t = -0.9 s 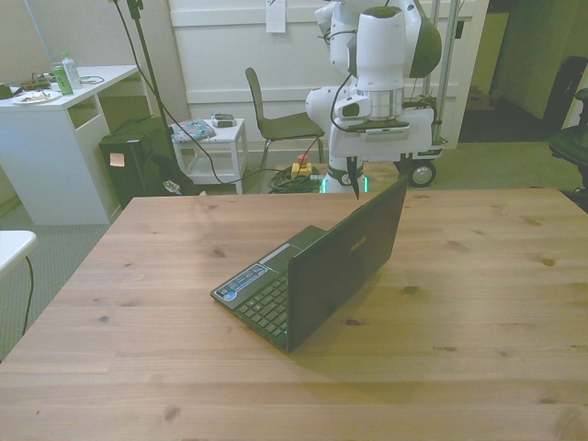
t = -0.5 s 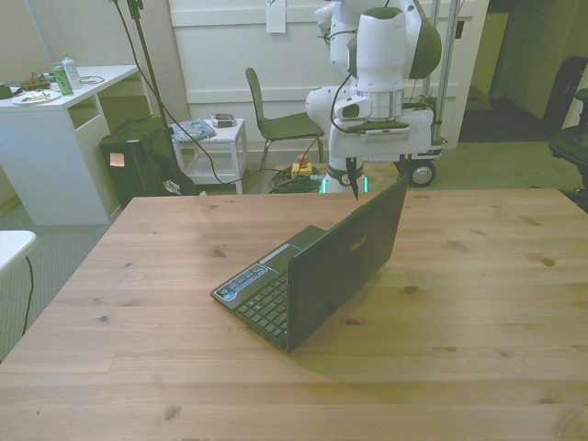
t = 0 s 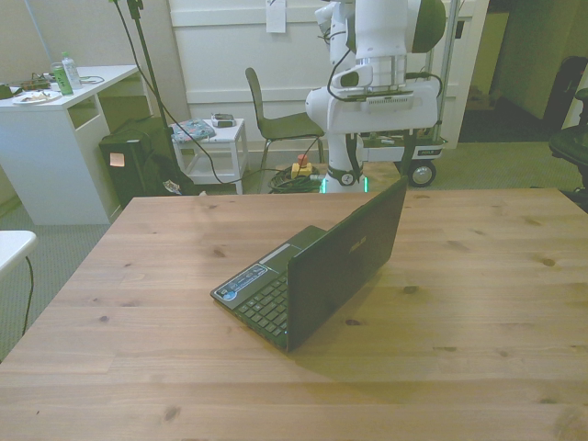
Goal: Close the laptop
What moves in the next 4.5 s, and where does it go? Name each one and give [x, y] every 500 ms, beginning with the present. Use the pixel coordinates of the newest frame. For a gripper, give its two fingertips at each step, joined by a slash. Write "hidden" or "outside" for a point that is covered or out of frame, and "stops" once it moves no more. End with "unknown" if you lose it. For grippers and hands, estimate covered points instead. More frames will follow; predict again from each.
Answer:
black laptop: [316, 270] [316, 270] [316, 270] [316, 270] [316, 270] [316, 270] [304, 267] [294, 266] [288, 270] [285, 274]
gripper: [358, 184]/[399, 181] [383, 135]/[429, 130] [424, 112]/[487, 102] [439, 169]/[512, 163] [409, 213]/[478, 215] [394, 223]/[429, 226] [347, 215]/[355, 216] [325, 223]/[325, 223] [313, 226]/[313, 226] [308, 241]/[308, 241]

